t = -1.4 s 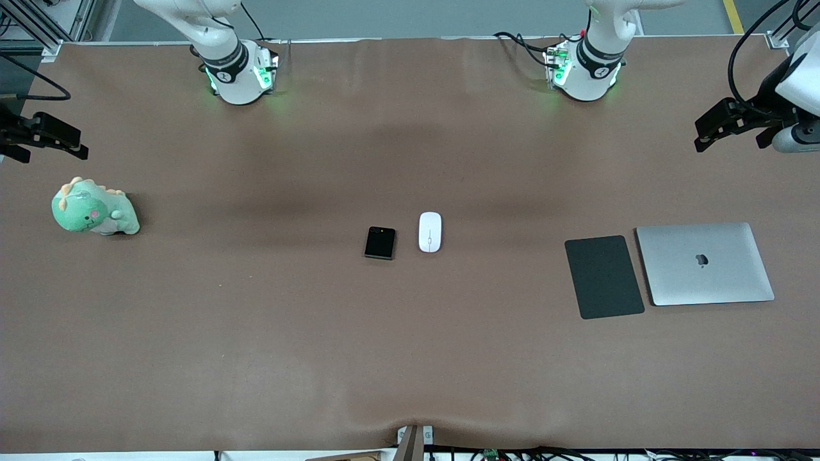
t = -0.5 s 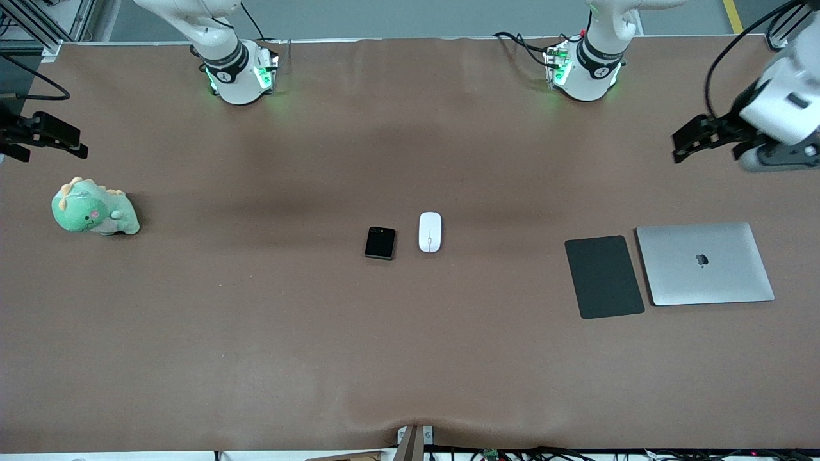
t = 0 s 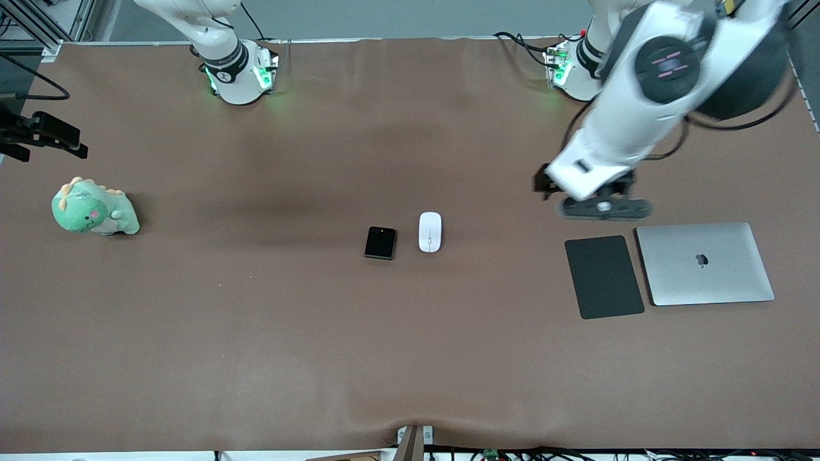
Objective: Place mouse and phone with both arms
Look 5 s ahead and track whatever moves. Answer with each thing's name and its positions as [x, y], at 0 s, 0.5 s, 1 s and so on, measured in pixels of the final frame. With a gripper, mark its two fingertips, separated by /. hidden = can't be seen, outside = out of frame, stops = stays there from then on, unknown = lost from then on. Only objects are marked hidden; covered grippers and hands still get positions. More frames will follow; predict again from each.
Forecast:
white computer mouse: [430, 232] [430, 232] [430, 232] [430, 232] [430, 232] [430, 232] [438, 243] hidden [597, 280] [625, 277] [624, 276]
robot's left gripper: [550, 198]/[598, 200] [447, 223]/[485, 224] [409, 223]/[444, 223] [407, 222]/[439, 222] [412, 223]/[441, 226] [416, 223]/[441, 226] [422, 234]/[444, 237] [465, 252]/[489, 256] [554, 275]/[580, 277] [613, 274]/[638, 273] [608, 273]/[631, 272]
robot's right gripper: [30, 155]/[84, 153] [30, 155]/[84, 153] [30, 155]/[84, 153] [30, 155]/[84, 153] [22, 160]/[77, 158] [24, 174]/[78, 172] [45, 205]/[96, 204] [74, 239]/[122, 235] [118, 263]/[164, 255] [174, 261]/[217, 259] [235, 261]/[275, 256]

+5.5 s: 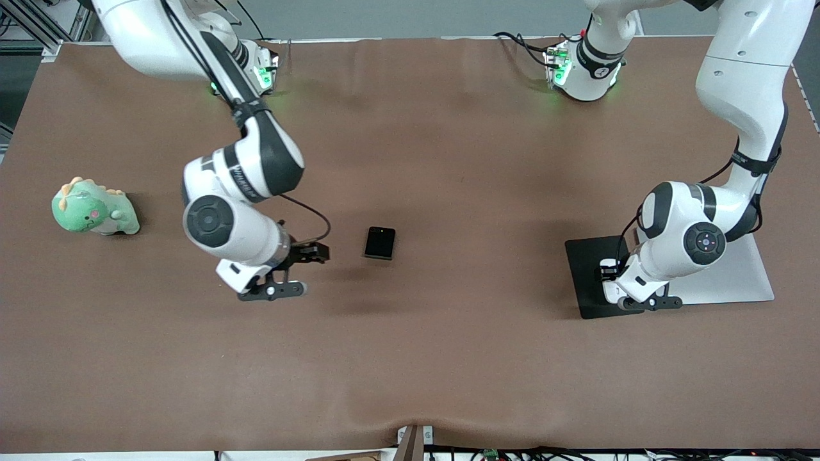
small black phone: [381, 242] [381, 242] [381, 242] [381, 242] [381, 242] [381, 242] [372, 252] [330, 258] [277, 261] [234, 254] [206, 244]
robot's left gripper: [597, 277]/[619, 276] [590, 276]/[612, 277] [587, 281]/[620, 282] [645, 279]/[688, 278] [717, 247]/[772, 245] [734, 198]/[795, 195] [724, 176]/[783, 173] [720, 165]/[778, 163] [719, 165]/[777, 163] stops
robot's right gripper: [282, 261]/[320, 256] [329, 256]/[364, 255] [351, 246]/[385, 244] [358, 242]/[391, 242] [362, 239]/[394, 242] [367, 236]/[397, 239] [362, 243]/[388, 247] [325, 255]/[352, 260] [265, 257]/[292, 261] [213, 246]/[240, 249] [189, 239]/[214, 239]

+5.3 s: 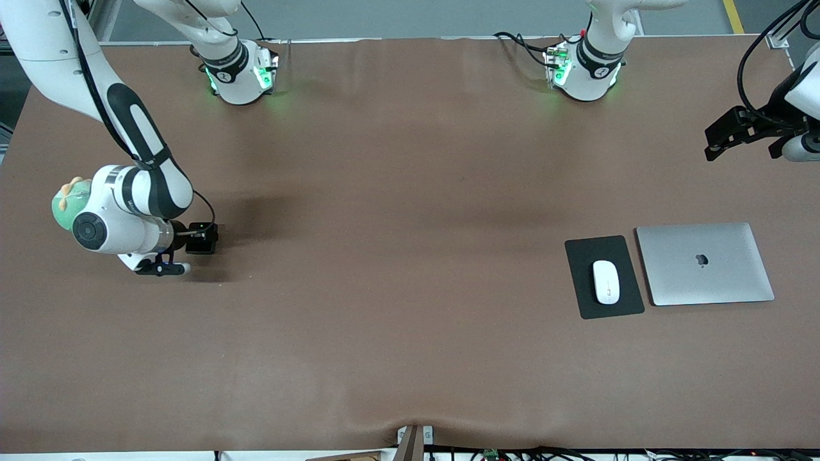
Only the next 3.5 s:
robot's right gripper: [188, 231]/[212, 231] [186, 219]/[211, 219] [177, 222]/[207, 221] [144, 245]/[178, 244] [95, 265]/[136, 263] [43, 252]/[91, 249] [26, 221]/[81, 215] [43, 173]/[98, 165]

